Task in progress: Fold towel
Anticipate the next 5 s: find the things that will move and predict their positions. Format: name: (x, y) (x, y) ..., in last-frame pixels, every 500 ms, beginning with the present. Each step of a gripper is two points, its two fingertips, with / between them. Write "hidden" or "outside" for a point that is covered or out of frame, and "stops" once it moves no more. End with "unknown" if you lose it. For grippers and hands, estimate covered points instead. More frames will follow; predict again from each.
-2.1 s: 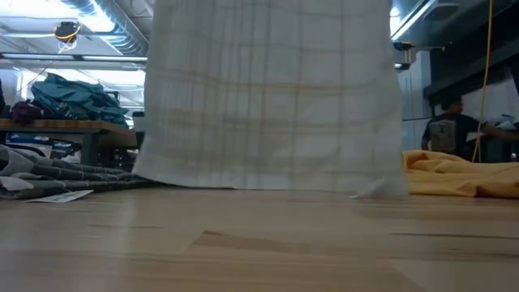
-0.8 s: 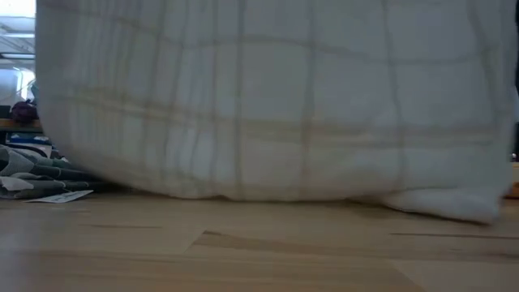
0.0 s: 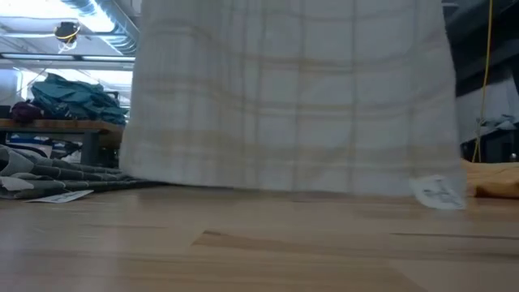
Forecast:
white towel with tan plaid stripes: (294, 89) (256, 90) (259, 105) (259, 129) (268, 136) (282, 133) (282, 135) (287, 136) (297, 136) (297, 136) (286, 137)

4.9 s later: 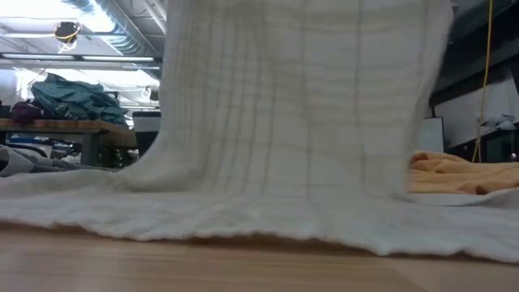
white towel with tan plaid stripes: (285, 138) (287, 131) (282, 128) (275, 126) (265, 124) (261, 125) (261, 126) (260, 134) (259, 144) (260, 142) (260, 137)

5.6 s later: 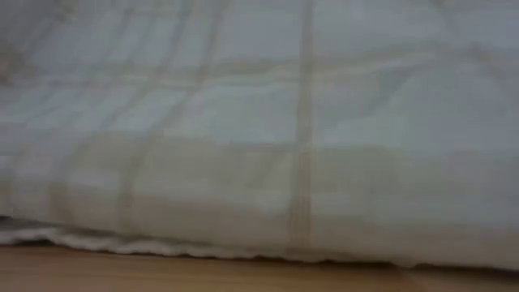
white towel with tan plaid stripes: (261, 131) (262, 134) (262, 139) (263, 152) (262, 172) (255, 199) (255, 204) stops
left gripper: outside outside (107, 38)/(112, 36) (107, 61)/(112, 59) (105, 95)/(110, 93) (82, 97)/(92, 94) (95, 101)/(101, 97) outside outside outside outside

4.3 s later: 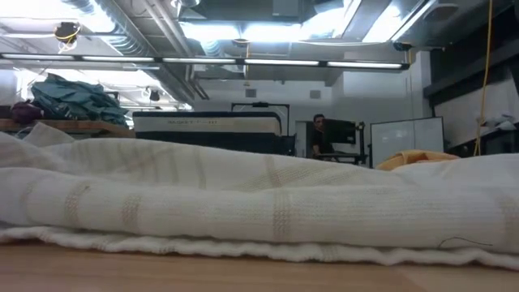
white towel with tan plaid stripes: (255, 204) (255, 204) (255, 205) (254, 207) (252, 209) (251, 210) (252, 213) (253, 216) stops
left gripper: outside outside outside outside outside outside outside (78, 135)/(88, 133) (81, 137)/(91, 135) (98, 152)/(109, 150) (112, 197)/(126, 194)

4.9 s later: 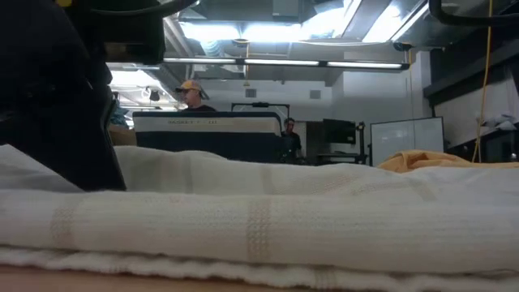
white towel with tan plaid stripes: (251, 220) (255, 220) (259, 218) (263, 217) (268, 216) (270, 220) (271, 222) (274, 222) stops
left gripper: (112, 197)/(126, 194) (112, 197)/(126, 194) (119, 198)/(131, 195) (125, 200)/(137, 196) (131, 201)/(142, 197) (136, 202)/(147, 198) (137, 203)/(148, 199) (173, 189)/(184, 184) (264, 165)/(275, 159) (292, 161)/(303, 154) (292, 170)/(306, 164)

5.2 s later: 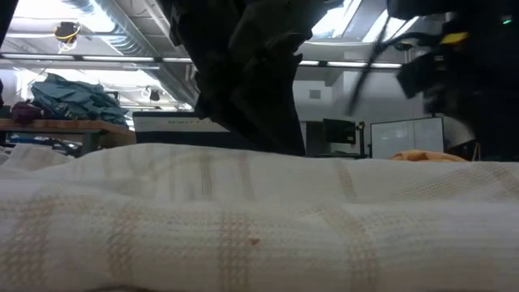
left gripper: (292, 174)/(306, 168) (287, 175)/(300, 170) (290, 175)/(302, 170) (290, 176)/(302, 171) (281, 183)/(293, 178) (272, 190)/(284, 186) stops

